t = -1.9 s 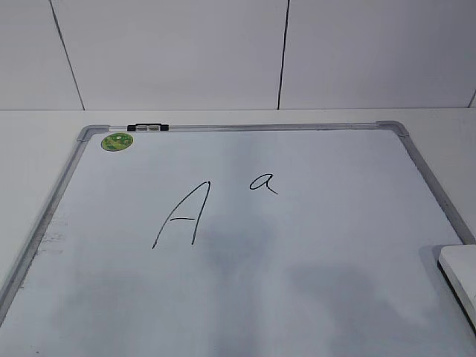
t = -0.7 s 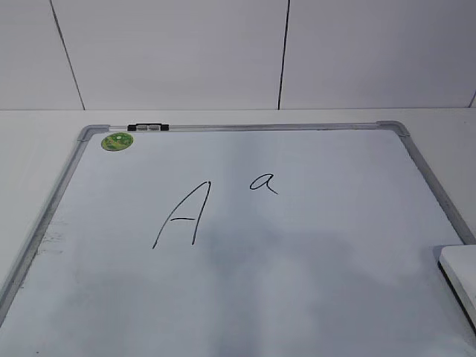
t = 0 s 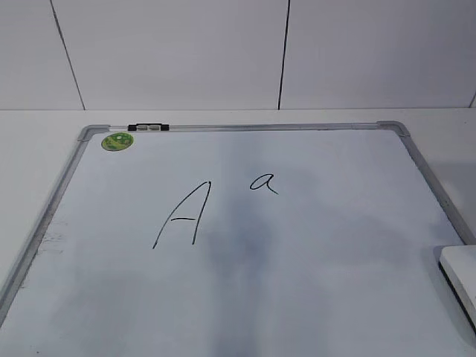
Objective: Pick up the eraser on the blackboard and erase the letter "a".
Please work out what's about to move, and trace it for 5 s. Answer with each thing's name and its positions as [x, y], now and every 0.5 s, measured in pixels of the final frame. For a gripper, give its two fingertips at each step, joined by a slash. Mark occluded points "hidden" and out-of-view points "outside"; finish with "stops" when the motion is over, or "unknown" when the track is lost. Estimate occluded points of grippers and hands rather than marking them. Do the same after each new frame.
robot's right gripper: outside outside outside outside outside [470, 302]/outside [470, 301]/outside [469, 304]/outside [468, 302]/outside [462, 306]/outside [466, 305]/outside

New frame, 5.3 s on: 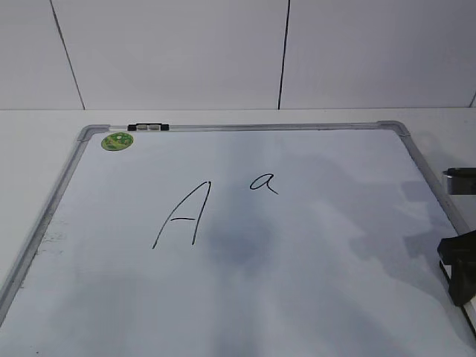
white eraser with black base: [475, 296] [475, 289] [466, 277] [456, 263] [432, 216] [419, 190] [419, 190] [418, 190] stops
robot's left gripper: outside outside outside outside outside outside outside [11, 148]/[29, 145] [41, 162]/[57, 159] [52, 194]/[68, 191] [54, 202]/[69, 199]
robot's right gripper: [466, 305]/outside [459, 293]/outside [457, 285]/outside [436, 268]/outside [387, 191]/[430, 179] [388, 190]/[431, 178] [387, 190]/[431, 179] [388, 190]/[431, 178] [384, 191]/[428, 180] stops

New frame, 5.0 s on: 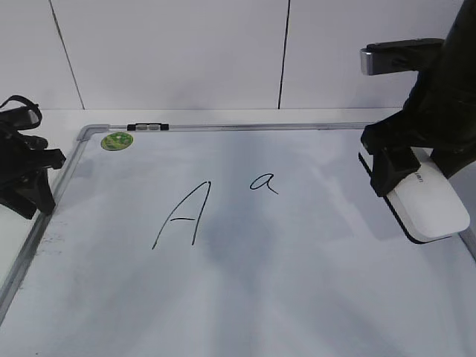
white eraser with black base: [415, 192] [415, 192] [402, 182] [370, 157] [335, 167] [325, 164] [318, 165] [309, 169] [306, 173] [303, 177] [300, 181]
robot's left gripper: [54, 201]/[69, 198] [57, 204]/[70, 201] [64, 202]/[65, 202] stops
robot's right gripper: [384, 191]/[427, 180] [384, 191]/[427, 180] [384, 191]/[427, 180] [343, 155]/[382, 147] [311, 165]/[346, 159] [302, 162]/[335, 155] [294, 165]/[326, 159] [285, 167]/[317, 162] [284, 168]/[315, 163] [283, 173]/[314, 168] [277, 180]/[308, 176]

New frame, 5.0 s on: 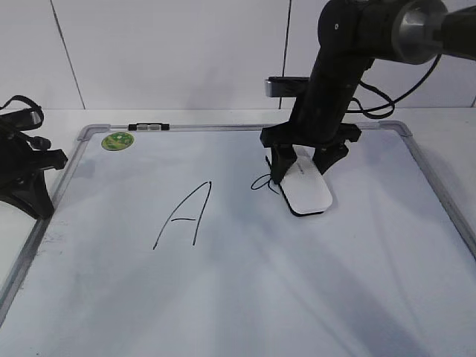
white eraser with black base: [300, 181] [297, 182] [295, 184] [290, 186] [285, 189] [293, 182] [307, 171] [296, 179] [284, 183] [265, 191] [271, 188]
robot's right gripper: [277, 180]/[308, 176] [274, 183]/[304, 179] [271, 185]/[301, 182] [248, 195]/[278, 191] [246, 197]/[277, 192] [274, 187]/[304, 184] [287, 166]/[317, 160] [272, 179]/[301, 171] [263, 183]/[292, 174] [234, 195]/[263, 185] [249, 188]/[278, 179]

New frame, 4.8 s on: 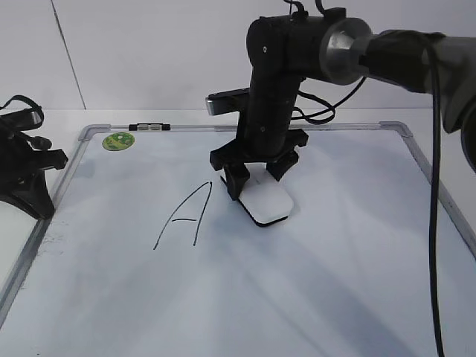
white eraser with black base: [258, 194] [289, 179] [286, 181] [266, 191] [242, 203] [243, 202] [267, 187] [280, 168] [295, 135] [350, 112] [413, 90]
robot's right gripper: [237, 194]/[266, 183] [271, 179]/[300, 172] [270, 180]/[299, 172] [239, 193]/[268, 182] [217, 203]/[247, 191] [221, 203]/[250, 191] [246, 187]/[275, 180] [256, 182]/[285, 177] [269, 140]/[300, 133] [307, 74]/[344, 65] [379, 67]/[423, 56]

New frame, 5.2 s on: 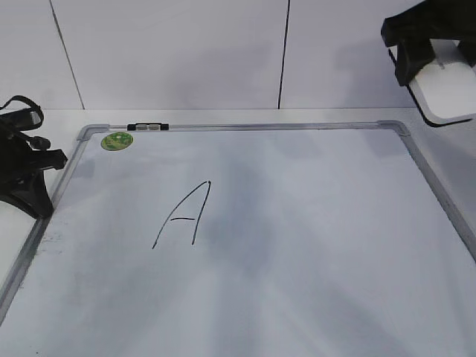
white eraser with black base: [438, 81] [443, 116] [448, 151] [453, 186] [442, 199] [434, 202] [433, 204] stops
robot's left gripper: [65, 202]/[66, 201] [65, 201]/[66, 201] [65, 201]/[66, 201] [65, 201]/[66, 201] [65, 201]/[67, 201] [66, 201]/[67, 201] [66, 201]/[67, 201] [66, 201]/[67, 201] [64, 201]/[71, 199] [51, 165]/[73, 161] outside/[20, 52]
robot's right gripper: [408, 75]/[454, 64] [453, 127]/outside [438, 159]/outside [430, 186]/[472, 183] [416, 199]/[455, 198] [412, 205]/[450, 203] [409, 204]/[447, 203] [405, 207]/[450, 205] [399, 177]/[445, 174] [402, 153]/[450, 151] [441, 67]/outside

